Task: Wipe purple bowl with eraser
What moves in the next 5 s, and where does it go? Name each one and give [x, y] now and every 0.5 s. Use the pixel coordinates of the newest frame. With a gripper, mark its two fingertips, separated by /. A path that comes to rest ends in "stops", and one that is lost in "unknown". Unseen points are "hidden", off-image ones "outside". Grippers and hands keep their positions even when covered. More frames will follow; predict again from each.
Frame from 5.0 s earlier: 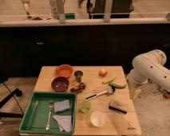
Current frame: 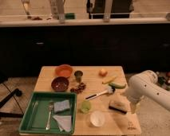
wooden eraser with black felt: [118, 107] [118, 107] [118, 107] [118, 107] [118, 107] [118, 107] [118, 107] [118, 109] [118, 107] [119, 105] [119, 103]
robot's right gripper: [131, 113]/[119, 96] [129, 115]/[118, 99] [127, 116]/[117, 100] [125, 116]/[117, 99] [123, 117]/[118, 100] [121, 117]/[118, 100] [119, 116]/[117, 103] [117, 110]/[117, 107] [118, 109]/[117, 108] [118, 108]/[118, 107] [118, 104]/[117, 102]

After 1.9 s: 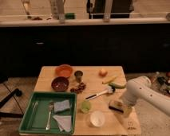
wooden eraser with black felt: [118, 107] [118, 107] [118, 107] [118, 109] [118, 108] [119, 105] [119, 103] [115, 101] [110, 99] [105, 96] [100, 94]
robot's right gripper: [123, 117]/[118, 100] [121, 117]/[118, 100] [119, 116]/[117, 102] [117, 112]/[117, 107] [117, 109]/[117, 108] [118, 108]/[118, 107] [118, 104]/[117, 103] [113, 101]/[113, 99] [108, 99]/[107, 98] [101, 99]/[100, 98] [94, 97]/[93, 96]

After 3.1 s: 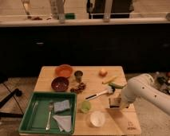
wooden eraser with black felt: [119, 103] [114, 101] [109, 98] [104, 96] [99, 93] [94, 91] [89, 88] [84, 86] [79, 84] [75, 81] [70, 79]
robot's right gripper: [118, 104]/[117, 102] [113, 100]/[112, 99] [106, 99]/[106, 98] [99, 98]/[98, 97] [92, 96]/[91, 95] [86, 94]/[86, 93] [83, 92]/[82, 91] [78, 89]/[77, 88] [74, 86]/[74, 85] [71, 82]/[71, 81] [69, 80]/[69, 79]

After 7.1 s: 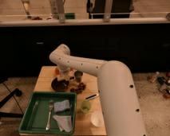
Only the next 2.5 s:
wooden eraser with black felt: [65, 78] [64, 79] [62, 81] [63, 84] [65, 81] [62, 81]
robot's right gripper: [65, 78]/[65, 77] [64, 79]/[64, 78] [61, 81]/[61, 80] [62, 85]/[62, 84] [66, 81]/[66, 80] [61, 81]/[60, 80]

